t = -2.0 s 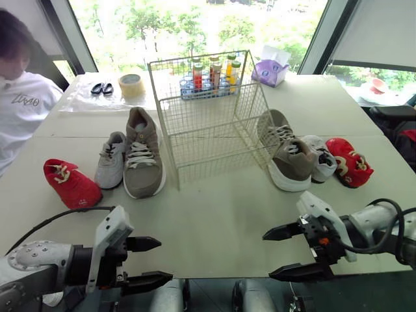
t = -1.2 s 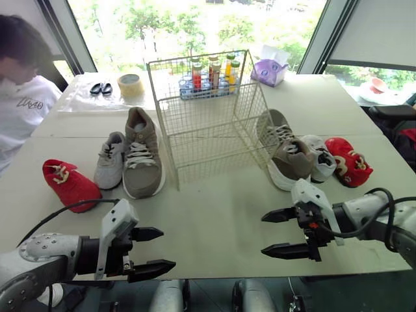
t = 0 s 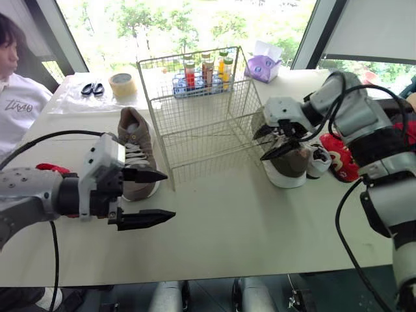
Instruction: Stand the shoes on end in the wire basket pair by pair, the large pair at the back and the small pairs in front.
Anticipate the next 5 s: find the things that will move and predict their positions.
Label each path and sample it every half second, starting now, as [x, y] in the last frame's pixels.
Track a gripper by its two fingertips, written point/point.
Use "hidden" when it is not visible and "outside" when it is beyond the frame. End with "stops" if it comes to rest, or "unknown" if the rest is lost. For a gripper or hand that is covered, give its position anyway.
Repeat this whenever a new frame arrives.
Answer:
wire basket: [203, 118] [211, 109] [215, 120] [209, 121] [212, 121] [215, 122] [213, 122] [213, 122] [213, 122] [213, 122] [209, 119]
large brown sneaker: [280, 148] [280, 148] [280, 148] [280, 148] [284, 149] [288, 152] [286, 151] [284, 148] [296, 127] [340, 39] [296, 5]
left gripper: [168, 177]/[176, 214] [167, 172]/[178, 206] [172, 174]/[182, 206] [174, 172]/[184, 204] [180, 162]/[191, 190] [192, 160]/[205, 185] [199, 190]/[216, 216] [200, 198]/[216, 224] [197, 191]/[211, 216] [192, 172]/[201, 194] [101, 0]/[114, 0]
right gripper: [252, 138]/[260, 159] [249, 144]/[246, 152] [254, 163]/[252, 171] [245, 162]/[246, 174] [278, 131]/[270, 151] [325, 108]/[300, 125] [312, 153]/[287, 162] [306, 156]/[292, 160] [316, 136]/[307, 139] [369, 47]/[359, 52] outside

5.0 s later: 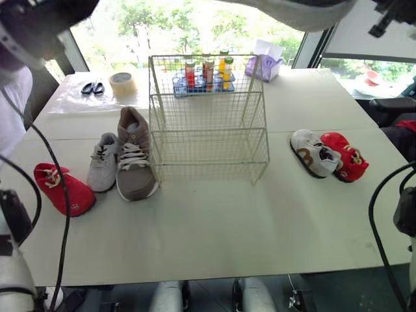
large brown sneaker: [296, 5] [233, 10] [213, 25] [214, 21] [211, 23] [228, 36] [237, 35] [240, 22] [249, 37] [245, 53] [245, 66]
left gripper: [101, 0]/[114, 0] [133, 0]/[140, 0] [131, 10]/[136, 6] [142, 16]/[146, 6] [165, 25]/[171, 16] [171, 52]/[176, 45] [175, 67]/[189, 64] [170, 82]/[198, 85] [142, 121]/[170, 133] [143, 132]/[168, 142] [150, 135]/[175, 145]
right gripper: outside [309, 0]/[306, 0] [287, 11]/[282, 16] [348, 0]/[344, 0] [298, 55]/[289, 49] [261, 38]/[251, 30] [279, 5]/[270, 0] [284, 1]/[275, 2] [258, 10]/[251, 18] [248, 35]/[237, 54] [264, 31]/[251, 61]

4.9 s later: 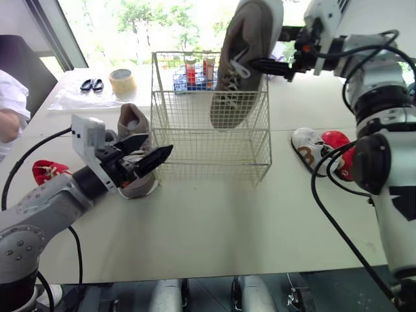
large brown sneaker: [246, 64] [243, 73] [239, 73] [250, 73] stops
large brown sneaker: [136, 153] [136, 153] [133, 154] [138, 151] [138, 151] [122, 99] [157, 45] [191, 28] [189, 44] [186, 64] [187, 72]
small white sneaker: [103, 162] [103, 162] [99, 162] [105, 159] [105, 157] [103, 155] hidden hidden [104, 153] stops
left gripper: [149, 135]/[174, 145] [156, 135]/[179, 144] [79, 78]/[110, 79] [122, 109]/[135, 114] [129, 129]/[136, 123] [104, 78]/[109, 72] outside outside [171, 15]/[183, 17] [158, 48]/[173, 51] [146, 79]/[172, 86]
right gripper: [260, 33]/[248, 63] [281, 24]/[263, 55] [322, 53]/[313, 86] [258, 131]/[260, 174] [257, 131]/[252, 174] [276, 113]/[270, 153] [298, 94]/[287, 130] [308, 87]/[295, 121] [307, 86]/[293, 119] [301, 92]/[287, 124] [294, 103]/[282, 131]

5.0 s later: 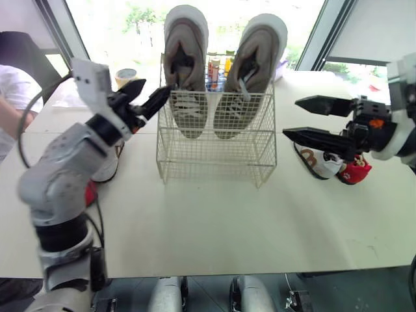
small white sneaker: [319, 155] [319, 155] [319, 155] [319, 155] [318, 154] hidden [276, 14] [235, 35] [203, 19] [185, 8] [210, 19]
left gripper: [146, 79]/[172, 86] [172, 161]/[191, 175] [200, 194]/[219, 217] [195, 190]/[215, 213] [191, 179]/[212, 201] [133, 43]/[152, 49] [147, 0]/[163, 0] [182, 32]/[191, 30] [173, 17]/[180, 11] [164, 2]/[171, 1] [186, 20]/[193, 15]
right gripper: [294, 103]/[282, 131] [352, 143]/[324, 152] [356, 175]/[333, 179] [341, 166]/[317, 172] [327, 157]/[309, 164] outside [266, 29]/[257, 42] [233, 50]/[221, 71] [304, 39]/[295, 38] [273, 9]/[281, 6] [263, 1]/[273, 0]

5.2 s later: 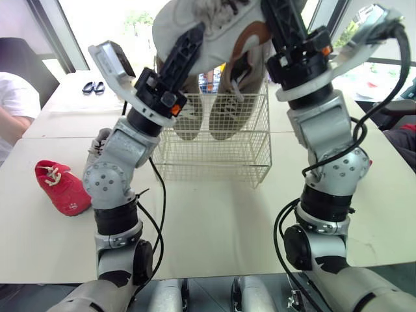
large brown sneaker: [244, 76] [244, 76] [244, 76] [244, 76] [244, 76] [245, 76] [247, 75] [249, 75] [251, 74] [252, 75] [253, 76]
large brown sneaker: [179, 73] [179, 73] [179, 73] [179, 73] [179, 73] [179, 73] [181, 72] [182, 71] [184, 70] [186, 71] [188, 71]
small white sneaker: [224, 26] [257, 36] [257, 84] [248, 110] [244, 124] [244, 124] [246, 124] [247, 124] stops
small white sneaker: [101, 158] [101, 158] [101, 158] [101, 158] [101, 158] [101, 158] [101, 157] [101, 156] [105, 147] [122, 104] [138, 62]
left gripper: [198, 31]/[204, 23] [190, 100]/[206, 103] [175, 149]/[195, 161] [174, 150]/[194, 164] [166, 144]/[186, 159] [129, 130]/[150, 141] [120, 135]/[135, 140] [110, 140]/[121, 138] [104, 133]/[111, 128] [110, 80]/[121, 80] [116, 27]/[131, 32]
right gripper: [265, 0]/[274, 0] [286, 10]/[281, 14] [269, 58]/[261, 75] [260, 83]/[254, 102] [264, 81]/[258, 109] [306, 69]/[293, 99] [282, 98]/[275, 132] [258, 126]/[257, 166] [242, 146]/[244, 188] [254, 133]/[255, 169] [267, 120]/[266, 149]

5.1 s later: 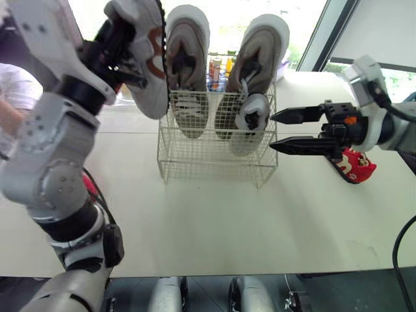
large brown sneaker: [254, 77] [254, 77] [254, 77] [254, 77] [254, 77] [254, 78] [255, 79] [252, 79] [250, 79] [247, 77] [245, 76]
large brown sneaker: [188, 72] [190, 73] [190, 73] [190, 73] [190, 74] [191, 75] [192, 76] [189, 76] [186, 76] [183, 75] [179, 74]
small white sneaker: [142, 53] [164, 70] [174, 98] [180, 119] [182, 125] [183, 126] [184, 126] [182, 126] [179, 127] [177, 126] [174, 126]
left gripper: [118, 16]/[133, 23] [144, 44]/[159, 49] [157, 78]/[172, 82] [162, 109]/[180, 114] [174, 136]/[194, 149] [195, 166]/[215, 188] [216, 196]/[237, 228] [212, 192]/[231, 224] [207, 189]/[226, 220] [177, 103]/[195, 120] [148, 17]/[164, 20]
right gripper: [270, 118]/[268, 145] [275, 114]/[272, 141] [273, 116]/[268, 142] [272, 119]/[265, 145] [298, 132]/[285, 152] [339, 152]/[319, 163] [381, 172]/[353, 174] [369, 167]/[347, 170] [356, 162]/[341, 166] [351, 89]/[339, 91] [346, 15]/[338, 15]

